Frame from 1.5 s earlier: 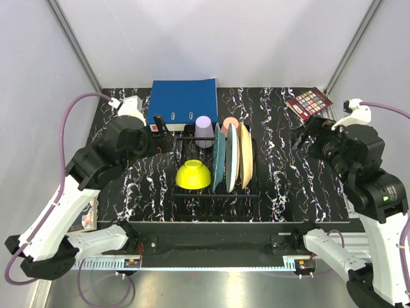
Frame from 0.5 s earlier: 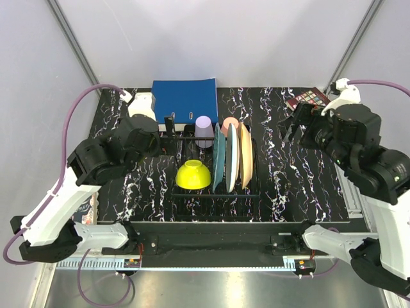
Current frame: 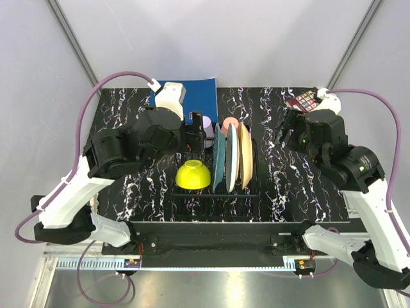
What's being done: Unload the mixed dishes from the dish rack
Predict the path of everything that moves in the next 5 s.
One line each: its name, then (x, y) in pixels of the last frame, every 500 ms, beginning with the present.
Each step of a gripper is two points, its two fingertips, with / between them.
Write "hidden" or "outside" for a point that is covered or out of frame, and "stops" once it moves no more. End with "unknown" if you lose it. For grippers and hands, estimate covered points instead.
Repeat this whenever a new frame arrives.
teal scalloped plate: (218, 157) (218, 157) (218, 157) (218, 157) (218, 157) (218, 157) (218, 157) (218, 158) (215, 157) (203, 132) (188, 95)
robot's left gripper: (175, 129)/(204, 134) (187, 130)/(214, 135) (197, 135)/(221, 139) (197, 137)/(217, 140) (195, 138)/(217, 142) (192, 132)/(216, 135) (203, 144)/(226, 148) (216, 157)/(223, 159) (216, 158)/(221, 158) (203, 137)/(208, 138) (188, 101)/(193, 104)
robot's right gripper: (276, 129)/(298, 135) (278, 122)/(304, 129) (277, 123)/(302, 129) (274, 126)/(299, 132) (273, 126)/(298, 132) (270, 126)/(295, 132) (269, 127)/(294, 133) (270, 129)/(295, 134) (270, 130)/(295, 134) (271, 126)/(296, 130) (278, 103)/(300, 109)

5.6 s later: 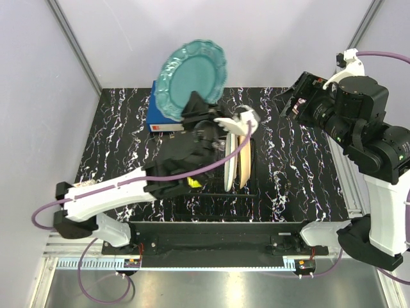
teal scalloped plate: (191, 80) (169, 102) (207, 117) (221, 120) (223, 118) (227, 121) (245, 102) (292, 58) (302, 86) (294, 100) (286, 106)
robot's left gripper: (196, 93)/(199, 97) (173, 117)/(177, 120) (209, 133)/(211, 136) (219, 135)/(220, 139) (222, 133)/(223, 137) (226, 135)/(227, 139) (211, 110)/(227, 133) (90, 78)/(137, 82) (95, 110)/(129, 106) (113, 118)/(147, 118) (125, 126)/(157, 128)
robot's right gripper: (274, 98)/(297, 105) (263, 89)/(283, 97) (246, 81)/(260, 91) (238, 93)/(250, 103) (240, 108)/(248, 115) (242, 112)/(243, 113) (246, 105)/(247, 106) (312, 56)/(313, 58) (322, 86)/(323, 88) (302, 113)/(303, 115) (296, 110)/(296, 111)

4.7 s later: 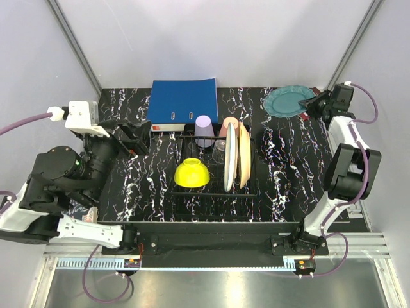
teal scalloped plate: (290, 101) (284, 108) (281, 111) (281, 113) stops
robot's left gripper: (119, 121)/(152, 122) (131, 129)/(163, 131) (138, 132)/(170, 135) (146, 132)/(177, 135) (153, 132)/(183, 136) (157, 129)/(187, 133) (193, 130)/(220, 138) (220, 136)/(242, 145) (213, 144)/(233, 151) (222, 154)/(240, 162) (226, 163)/(237, 168)
robot's right gripper: (301, 104)/(302, 105) (294, 113)/(294, 114) (292, 114)/(293, 116) (290, 111)/(293, 119) (289, 116)/(294, 131) (303, 120)/(308, 136) (288, 83)/(303, 98) (289, 117)/(308, 127) (283, 123)/(301, 132) (282, 126)/(301, 134) (282, 128)/(300, 136)

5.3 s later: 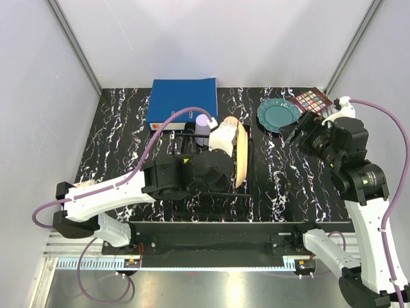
white watermelon plate: hidden hidden (214, 122) (207, 95) (242, 105) (247, 108) (255, 96) (296, 42) (305, 68) (291, 85) (281, 106)
robot's left gripper: (230, 165)/(233, 166) (223, 157)/(226, 159) (212, 137)/(215, 139) (205, 117)/(208, 121) (238, 126)/(239, 129) (241, 126)/(242, 130) (233, 99)/(247, 125) (84, 67)/(127, 64) (95, 100)/(129, 93) (117, 111)/(149, 109) (135, 118)/(166, 119)
robot's right gripper: (281, 128)/(300, 137) (280, 128)/(299, 137) (280, 127)/(298, 135) (273, 100)/(288, 111) (265, 96)/(275, 110) (263, 105)/(265, 108) (270, 101)/(270, 102) (313, 42)/(314, 43) (317, 71)/(318, 72) (302, 86)/(303, 87) (290, 116)/(290, 117)

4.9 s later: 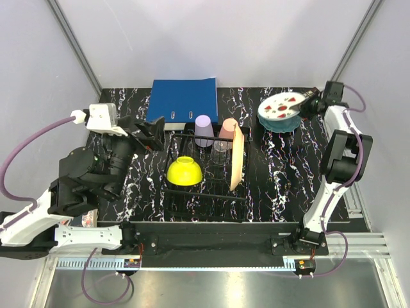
white watermelon plate: (282, 106) (279, 108) (277, 108) (276, 109) (277, 112) (280, 114) (282, 116) (285, 118) stops
robot's left gripper: (133, 117)/(165, 118) (145, 121)/(176, 123) (152, 122)/(183, 127) (155, 120)/(186, 125) (155, 120)/(187, 126) (156, 121)/(187, 127) (157, 123)/(189, 130) (160, 124)/(191, 132) (162, 125)/(193, 133) (160, 126)/(190, 135) (185, 115)/(215, 129)
robot's right gripper: (292, 109)/(293, 110) (289, 112)/(289, 113) (286, 112)/(286, 113) (285, 114)/(285, 115) (285, 112)/(287, 116) (286, 111)/(291, 124) (289, 115)/(297, 128) (291, 117)/(299, 130) (295, 117)/(305, 132) (296, 122)/(307, 137) (279, 79)/(292, 95)

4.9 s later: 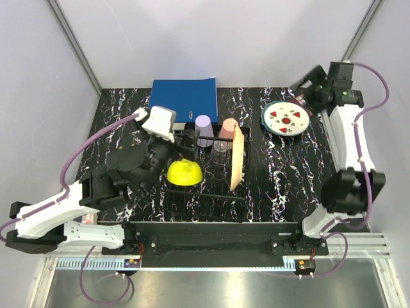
robot's left gripper: (169, 119)/(200, 130) (209, 125)/(237, 141) (224, 146)/(250, 161) (230, 157)/(245, 166) (237, 161)/(243, 165) (237, 152)/(242, 156) (232, 124)/(235, 126) (224, 135)/(250, 157) (230, 158)/(248, 178) (238, 169)/(241, 171) (236, 160)/(240, 164)
robot's right gripper: (292, 88)/(303, 105) (276, 82)/(290, 96) (270, 105)/(284, 118) (270, 107)/(283, 119) stops

